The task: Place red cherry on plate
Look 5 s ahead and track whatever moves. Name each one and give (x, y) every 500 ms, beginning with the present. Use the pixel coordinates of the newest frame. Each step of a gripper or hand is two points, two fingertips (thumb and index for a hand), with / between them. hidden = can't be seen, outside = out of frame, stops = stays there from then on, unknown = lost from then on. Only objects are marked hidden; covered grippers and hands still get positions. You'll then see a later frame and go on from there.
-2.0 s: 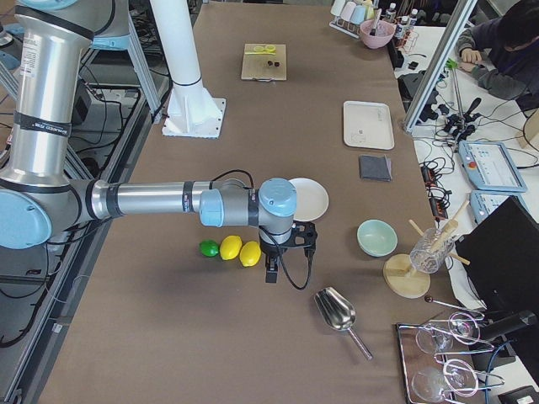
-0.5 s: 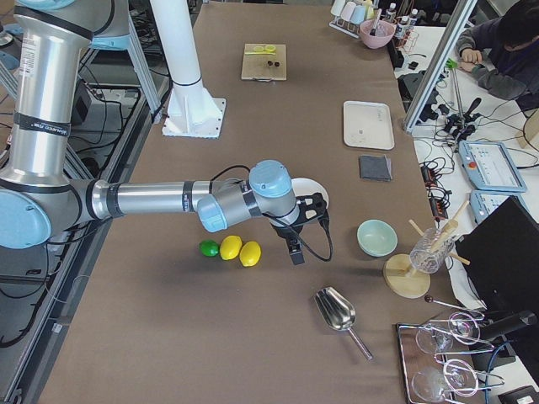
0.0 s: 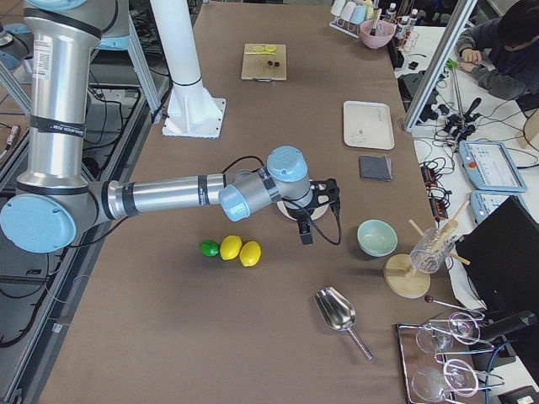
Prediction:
round white plate: (303, 199) (303, 199) (303, 199) (303, 199) (307, 187) (313, 155) (310, 121) (299, 115) (295, 113) stops
robot's left gripper: outside outside outside outside outside outside outside outside outside (316, 20)/(313, 26) (299, 43)/(296, 50)
robot's right gripper: (306, 212)/(310, 239) (310, 195)/(311, 218) (306, 211)/(305, 232) (305, 216)/(304, 229) (305, 211)/(305, 213) (311, 169)/(311, 170) (303, 130)/(303, 131) (291, 123)/(290, 124) (298, 118)/(295, 129) (317, 123)/(314, 141) (323, 136)/(323, 155)

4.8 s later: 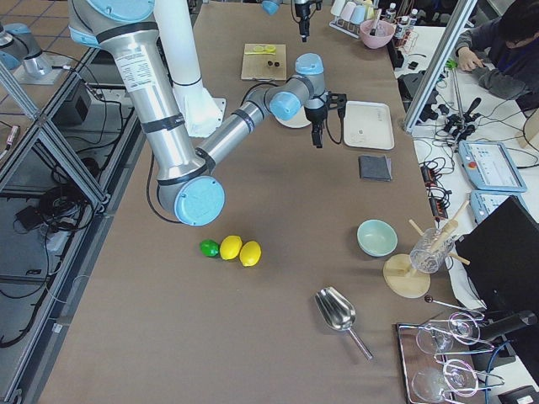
dark red cherry: (269, 63) (269, 63) (269, 63) (269, 63) (269, 63) (277, 82) (285, 103) (287, 109) stops
dark red cherry: (277, 64) (277, 64) (277, 64) (277, 64) (277, 64) (277, 64) (276, 64) (281, 75) (288, 90) (291, 98) (294, 105)
hand on the left: (463, 65)/(457, 66) (463, 65)/(457, 66) (463, 65)/(457, 66) (466, 62)/(460, 63) (475, 53)/(469, 51) (477, 54)/(478, 53) (478, 55)/(486, 58) stops
hand on the right: (483, 66)/(474, 69) (483, 66)/(474, 70) (482, 66)/(474, 70) (483, 63)/(475, 67) (487, 48)/(483, 54) (496, 31)/(496, 32) (506, 14)/(509, 10) (508, 8)/(512, 3) (506, 7)/(511, 2) (505, 11)/(509, 5) (504, 17)/(506, 9)
robot's left gripper: (307, 35)/(304, 41) (289, 54)/(285, 60) (276, 58)/(273, 62) (272, 58)/(270, 61) (272, 59)/(270, 62) (272, 61)/(271, 61) (274, 61)/(274, 62) (285, 78)/(285, 79) (292, 91)/(292, 92) (293, 99)/(293, 101) (299, 87)/(299, 94)
robot's right gripper: (321, 130)/(320, 148) (323, 151)/(325, 171) (319, 168)/(324, 190) (319, 169)/(324, 191) (319, 170)/(324, 192) (319, 170)/(324, 192) (319, 170)/(324, 192) (316, 175)/(320, 197) (310, 185)/(313, 208) (296, 209)/(298, 233) (293, 227)/(287, 255)

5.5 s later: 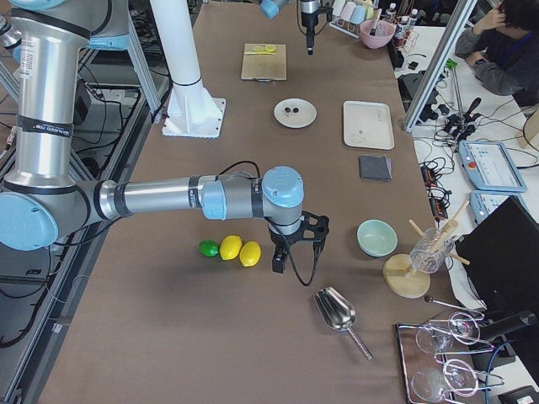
hand on the right: (503, 23)/(504, 13) (494, 21)/(493, 20) (487, 19)/(483, 26) (490, 20)/(487, 19) (494, 21)/(490, 12) (493, 23)/(489, 16) (485, 28)/(480, 33) (486, 27)/(481, 32) (487, 26)/(482, 31) (491, 26)/(487, 32) (497, 27)/(494, 34)
robot's left gripper: (313, 43)/(312, 52) outside outside outside outside stops

